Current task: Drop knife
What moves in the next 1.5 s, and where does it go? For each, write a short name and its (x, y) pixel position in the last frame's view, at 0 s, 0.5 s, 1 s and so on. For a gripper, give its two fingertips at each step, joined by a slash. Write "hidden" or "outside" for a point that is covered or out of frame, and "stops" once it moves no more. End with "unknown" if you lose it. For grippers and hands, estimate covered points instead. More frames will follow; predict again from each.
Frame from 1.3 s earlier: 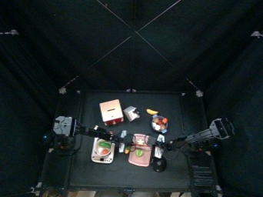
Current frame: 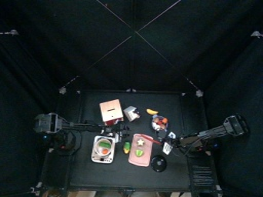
red toy knife: (152, 139) (156, 138) stops
robot's left gripper: (133, 130)/(132, 138) (125, 126)/(126, 134) (123, 126)/(123, 134) (123, 126)/(123, 134)
robot's right gripper: (159, 144)/(159, 144) (165, 145)/(165, 144) (164, 142)/(167, 140) (163, 144)/(168, 138)

